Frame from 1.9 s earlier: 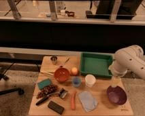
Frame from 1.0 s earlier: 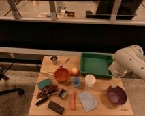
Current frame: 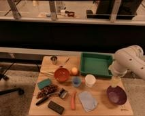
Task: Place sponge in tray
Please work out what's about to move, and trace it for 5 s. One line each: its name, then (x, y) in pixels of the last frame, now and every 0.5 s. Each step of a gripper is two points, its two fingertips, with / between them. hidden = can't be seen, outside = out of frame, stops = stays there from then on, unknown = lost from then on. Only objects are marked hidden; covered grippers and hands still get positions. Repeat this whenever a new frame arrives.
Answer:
robot's right gripper: (113, 85)/(109, 69) (113, 85)/(109, 69) (112, 86)/(108, 69) (109, 88)/(104, 71) (106, 88)/(101, 71) (105, 89)/(99, 72) (102, 90)/(96, 73) (98, 92)/(92, 74) (93, 94)/(87, 76) (87, 96)/(82, 77) (80, 98)/(76, 78)

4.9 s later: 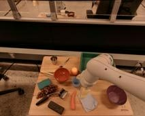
robot's right gripper: (82, 97)/(77, 78) (77, 99)/(73, 79) (73, 100)/(70, 80) (66, 101)/(65, 81) (58, 103)/(58, 83) (53, 102)/(54, 82) (47, 102)/(49, 82) (41, 100)/(44, 82) (38, 99)/(41, 81) (35, 98)/(39, 80) (33, 96)/(38, 80)

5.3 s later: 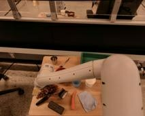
teal sponge: hidden (45, 84) (45, 84) (45, 84) (45, 84) (45, 83) (44, 82) (42, 83) (40, 83) (39, 83) (39, 83)
robot's right gripper: (32, 95)/(38, 79) (32, 94)/(38, 78) (31, 92)/(38, 77) (34, 91)/(40, 76) (36, 91)/(43, 77) (38, 89)/(43, 80) (41, 85)/(42, 83) (40, 84)/(40, 83) (36, 84)/(36, 83) (35, 85)/(35, 84) (35, 85)/(35, 83)

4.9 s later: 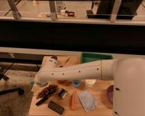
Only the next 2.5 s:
teal sponge: (39, 83) (41, 81) (45, 78) (49, 73) (52, 68) (54, 63)
robot's right gripper: (34, 85)/(35, 84) (37, 83)/(37, 82) (41, 78)/(41, 77) (45, 74)/(45, 73) (47, 68)/(48, 67) (50, 62)/(50, 62)

